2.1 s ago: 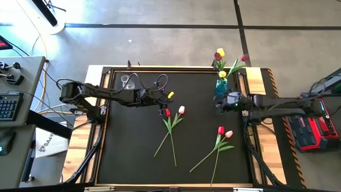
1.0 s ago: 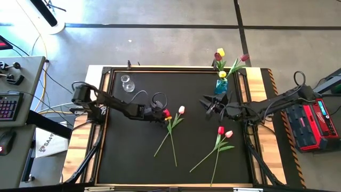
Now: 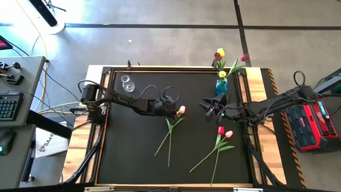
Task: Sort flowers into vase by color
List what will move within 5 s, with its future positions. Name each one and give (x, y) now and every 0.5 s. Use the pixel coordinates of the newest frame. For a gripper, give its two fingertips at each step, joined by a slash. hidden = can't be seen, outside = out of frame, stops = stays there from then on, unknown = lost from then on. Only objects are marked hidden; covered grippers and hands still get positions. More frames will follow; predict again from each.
pink tulip: (171, 130) (171, 129) (170, 125) (164, 111) (149, 91) (139, 78) (132, 70) (125, 61) (127, 65) stops
red tulip: (170, 134) (171, 133) (169, 130) (159, 117) (157, 111) stops
left gripper: (173, 122)/(176, 113) (175, 121)/(177, 116) (177, 117)/(178, 115) (179, 105)/(179, 103) (158, 86)/(157, 85) (144, 73)/(143, 71) (135, 63)/(134, 61) (126, 52)/(125, 51) (128, 59)/(126, 58) (129, 64)/(124, 60) (134, 74)/(126, 67)
right gripper: (199, 103)/(202, 98) (198, 106)/(202, 101) (199, 106)/(202, 101) (199, 106)/(203, 101) (199, 106)/(203, 102) (200, 106)/(203, 102) (200, 106)/(204, 101) (200, 106)/(205, 101) (201, 106)/(205, 101) (200, 101)/(205, 96) (200, 95)/(205, 90)

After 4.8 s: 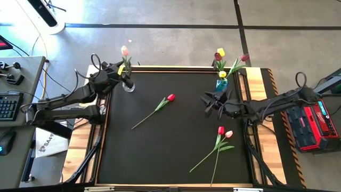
red tulip: (157, 109) (157, 109) (157, 109) (157, 109) (157, 107) (158, 104) (148, 95) (135, 84) (123, 73) (122, 68) (123, 64)
left gripper: (131, 68)/(122, 61) (140, 83)/(133, 76) (149, 98)/(143, 91) (158, 113)/(154, 107) (159, 109)/(156, 105) (159, 105)/(158, 103) (149, 95)/(148, 94) (137, 84)/(135, 83) (124, 73)/(122, 72) (123, 68)/(121, 67) (124, 65)/(122, 64)
right gripper: (200, 97)/(205, 92) (200, 92)/(204, 87) (200, 87)/(204, 82) (200, 82)/(204, 78) (201, 79)/(206, 75) (203, 77)/(208, 72) stops

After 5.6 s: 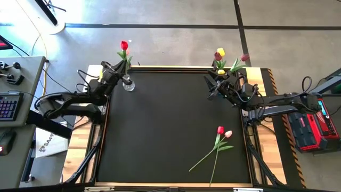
left gripper: (126, 61)/(124, 60) (122, 58)/(118, 56) (123, 59)/(116, 55) (129, 72)/(123, 66) (142, 95)/(139, 87) (148, 110)/(148, 102) (158, 114)/(158, 107) (162, 112)/(162, 106) stops
right gripper: (204, 75)/(208, 71) (204, 75)/(208, 71) (202, 77)/(205, 72) (197, 80)/(201, 74) (189, 86)/(191, 81) (172, 100)/(172, 94) (180, 118)/(182, 110) (205, 135)/(208, 129) (215, 140)/(220, 135) (216, 141)/(221, 137) (217, 140)/(221, 138)

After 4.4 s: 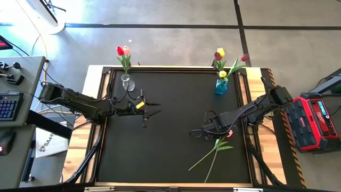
red tulip: (215, 151) (216, 152) (216, 153) (216, 153) (215, 153) (205, 138) (194, 124) (182, 113) (172, 112) (164, 112) (159, 114)
pink tulip: (214, 149) (213, 149) (213, 149) (213, 149) (214, 149) (209, 143) (205, 137) (203, 128) (204, 124) stops
left gripper: (162, 110)/(162, 105) (162, 110)/(162, 104) (162, 109)/(162, 103) (162, 109)/(162, 103) (162, 109)/(162, 103) (162, 110)/(162, 104) (162, 110)/(162, 104) (162, 112)/(162, 106) (161, 118)/(162, 111) stops
right gripper: (216, 141)/(222, 137) (217, 141)/(221, 138) (217, 140)/(220, 139) (218, 140)/(220, 139) (218, 140)/(220, 139) (205, 129)/(207, 128) (192, 119)/(194, 117) (179, 111)/(180, 109) (170, 111)/(170, 109) (162, 111)/(163, 109) (158, 113)/(158, 111)

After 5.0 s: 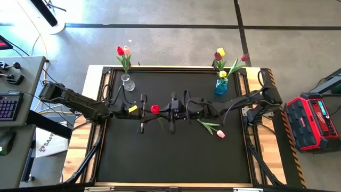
red tulip: (159, 114) (159, 115) (158, 116) (158, 115) (156, 105) (137, 82) (125, 69) (123, 66) (124, 65) (127, 68) (128, 68)
left gripper: (160, 116)/(161, 112) (160, 117)/(160, 115) (160, 116)/(160, 115) (160, 116)/(160, 115) (159, 104)/(158, 102) (140, 76)/(139, 75) (126, 62)/(125, 60) (123, 58)/(121, 57) (123, 60)/(120, 57) (124, 67)/(118, 61) (128, 80)/(124, 72)
right gripper: (158, 113)/(158, 111) (163, 117)/(164, 110) (160, 119)/(160, 113) (157, 119)/(158, 115) (160, 129)/(160, 125) (165, 131)/(165, 126) (165, 129)/(166, 124) (166, 125)/(167, 121) (167, 122)/(168, 118) (170, 119)/(172, 115) (185, 120)/(189, 114)

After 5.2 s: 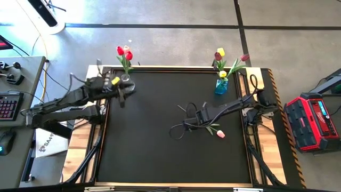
pink tulip: (204, 124) (205, 123) (202, 124) (191, 125) (181, 121) (170, 119) stops
left gripper: (136, 91)/(134, 83) (141, 106)/(140, 99) (145, 112)/(144, 105) (148, 116)/(147, 108) (152, 117)/(150, 109) (158, 121)/(157, 114) (167, 120)/(164, 114) (169, 120)/(165, 115) (170, 120)/(167, 116) stops
right gripper: (195, 124)/(199, 117) (205, 128)/(209, 123) (205, 127)/(207, 125) (196, 129)/(198, 127) (186, 127)/(188, 125) (177, 126)/(179, 125) (178, 126)/(180, 125) (179, 126)/(181, 124) stops

